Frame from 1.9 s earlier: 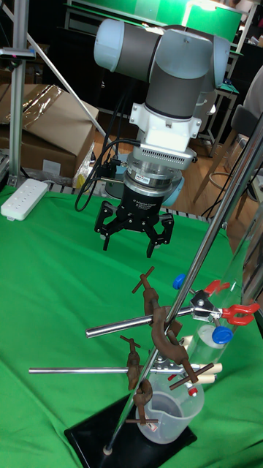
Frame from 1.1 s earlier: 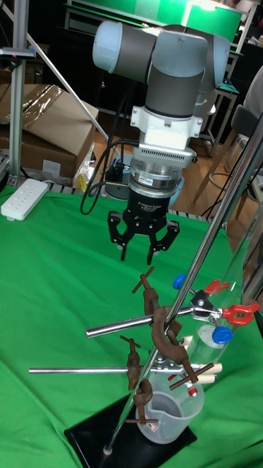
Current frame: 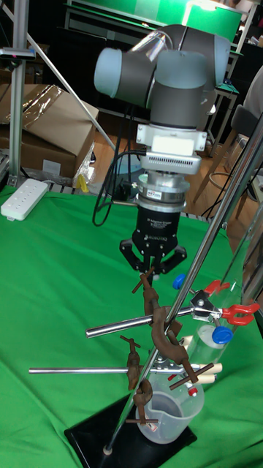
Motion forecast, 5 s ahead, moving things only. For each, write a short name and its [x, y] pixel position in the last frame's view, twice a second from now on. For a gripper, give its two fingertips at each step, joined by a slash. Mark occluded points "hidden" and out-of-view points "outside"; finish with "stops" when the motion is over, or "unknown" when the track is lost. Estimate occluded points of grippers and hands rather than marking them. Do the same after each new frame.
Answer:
black two-finger gripper: [146, 290]/[150, 291] [152, 305]/[155, 305] [157, 320]/[161, 320] [163, 333]/[167, 333] [166, 341]/[169, 341] [159, 344]/[162, 343] [157, 345]/[161, 345] [156, 346]/[160, 345] [159, 347]/[163, 346] [164, 350]/[168, 349] [166, 355]/[169, 354]

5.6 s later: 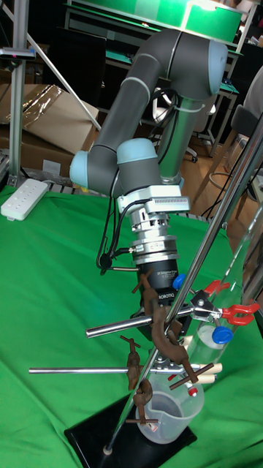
glass separatory funnel: [218, 319] [218, 319] [218, 319] [218, 320] [218, 320] [218, 320] [217, 320] [216, 320] [218, 322] [219, 323] [219, 324]
black two-finger gripper: [168, 362]/[171, 361] [169, 366]/[173, 365] [170, 372]/[174, 371] [171, 376]/[175, 375] [172, 379]/[176, 378] [172, 380]/[176, 379] [171, 381]/[175, 380] [170, 382]/[174, 381] [171, 384]/[175, 383] [171, 386]/[176, 385] [171, 387]/[176, 386]

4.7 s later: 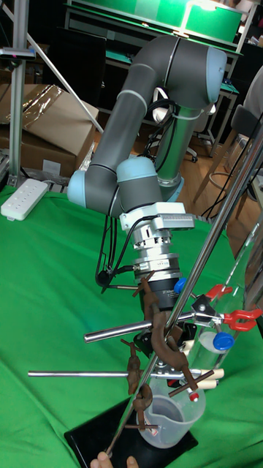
black two-finger gripper: [172, 387]/[176, 386] [171, 387]/[176, 386] [171, 387]/[175, 386] [170, 387]/[175, 386] [169, 386]/[174, 385] [168, 385]/[173, 384] [167, 385]/[172, 384] [166, 384]/[171, 383] [165, 383]/[170, 382] [164, 382]/[169, 381] [161, 379]/[166, 378]

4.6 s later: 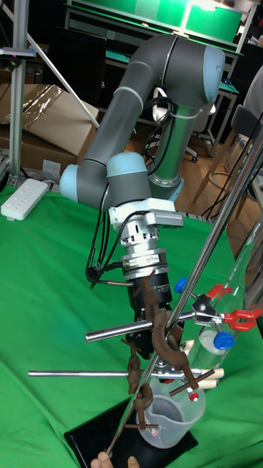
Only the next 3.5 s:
translucent plastic beaker: [171, 411] [167, 410] stops
black two-finger gripper: [164, 382]/[168, 381] [160, 378]/[165, 377] [156, 368]/[160, 368] [151, 356]/[155, 355] [145, 343]/[150, 342] [136, 321]/[140, 321] [126, 300]/[129, 300] [116, 278]/[119, 279]

